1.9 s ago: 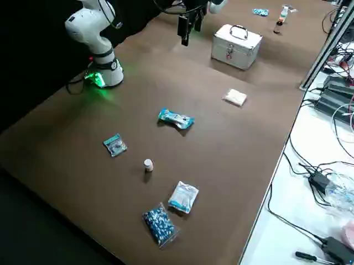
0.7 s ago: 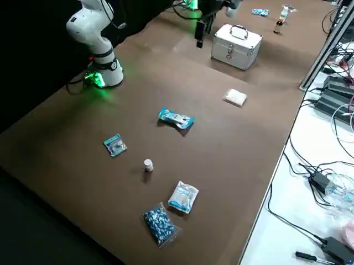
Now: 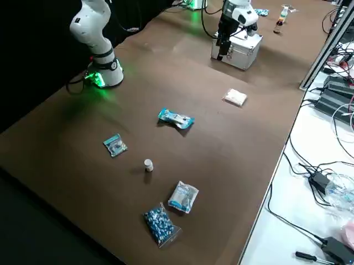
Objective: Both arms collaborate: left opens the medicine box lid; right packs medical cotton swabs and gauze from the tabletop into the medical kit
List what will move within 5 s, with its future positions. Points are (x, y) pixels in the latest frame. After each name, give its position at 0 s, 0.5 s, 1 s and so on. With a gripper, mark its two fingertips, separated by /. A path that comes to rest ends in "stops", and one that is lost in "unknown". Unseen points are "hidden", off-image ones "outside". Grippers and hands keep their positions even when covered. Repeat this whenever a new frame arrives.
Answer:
robot's left gripper: outside outside (248, 16)/(251, 13) (242, 28)/(246, 23) (240, 30)/(243, 26) (239, 30)/(242, 27) (239, 30)/(241, 27) (239, 28)/(240, 27) (239, 27)/(240, 26) (241, 23)/(242, 22) (244, 19)/(244, 18)
robot's right gripper: (219, 59)/(218, 46) (225, 60)/(222, 47) (235, 58)/(225, 46) (238, 63)/(225, 54) (243, 59)/(229, 53) (243, 55)/(229, 50) (239, 58)/(226, 53) (234, 57)/(225, 53) (234, 54)/(225, 50) (233, 53)/(227, 50) (233, 52)/(228, 50)

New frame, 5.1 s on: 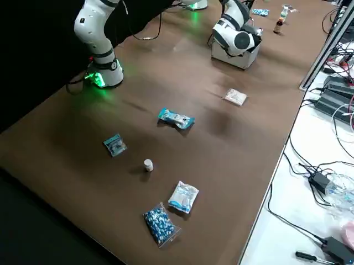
silver medicine box with hinged lid: (237, 44) (238, 42) (239, 40) (240, 38) (240, 37) stops
robot's left gripper: (244, 18)/(245, 17) (247, 15)/(247, 14) (248, 13)/(249, 12) (256, 12)/(257, 11) (261, 9)/(262, 7) (267, 5)/(269, 0) outside outside outside outside outside
robot's right gripper: (233, 52)/(228, 50) (233, 52)/(229, 50) (233, 53)/(229, 50) (233, 52)/(229, 50) (233, 52)/(229, 50) (233, 52)/(229, 50) (233, 52)/(228, 50) (234, 53)/(226, 49) (236, 53)/(225, 49) (239, 57)/(225, 52) (246, 58)/(231, 53)

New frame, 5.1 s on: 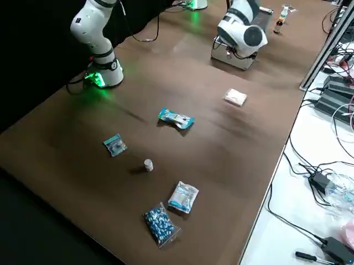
robot's right gripper: (248, 55)/(233, 50) (258, 47)/(242, 39) (258, 46)/(245, 33) (253, 41)/(245, 24) (243, 43)/(241, 25) (230, 47)/(235, 31) (205, 68)/(215, 54) (188, 96)/(199, 83) (180, 109)/(190, 98) (175, 121)/(182, 112) (173, 121)/(178, 114)

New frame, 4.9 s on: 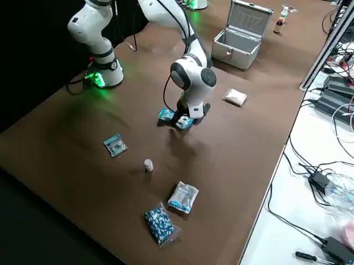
long blue cotton swab packet: (176, 118) (183, 112) (190, 107) (220, 68) hidden hidden hidden hidden hidden hidden hidden
robot's right gripper: (173, 122)/(179, 113) (173, 120)/(175, 116) (190, 107)/(191, 106) (223, 69)/(223, 67) (242, 38)/(243, 36) (240, 39)/(241, 37) (238, 42)/(245, 33) (241, 62)/(247, 53) (237, 88)/(245, 78) (237, 99)/(243, 89) (234, 101)/(240, 91)

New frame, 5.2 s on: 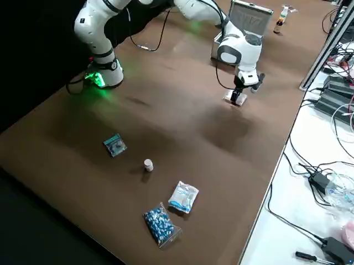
small white gauze packet: (235, 97) (235, 97) (236, 89) (238, 70) (240, 51) (239, 42) (237, 40) hidden hidden hidden hidden
robot's right gripper: (234, 103)/(241, 93) (235, 102)/(240, 95) (239, 98)/(242, 94) (245, 73)/(248, 69) (243, 51)/(247, 47) (238, 43)/(243, 37) (236, 42)/(243, 32) (241, 43)/(249, 34) (243, 52)/(253, 40) (222, 57)/(233, 42) (214, 52)/(226, 37)

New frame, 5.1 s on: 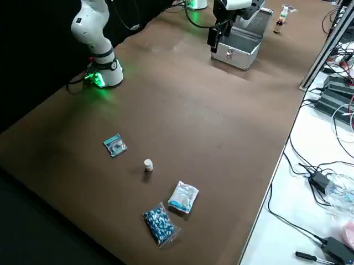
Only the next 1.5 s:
robot's right gripper: (214, 51)/(226, 37) (215, 47)/(226, 32) (211, 41)/(223, 27) (203, 43)/(216, 31)

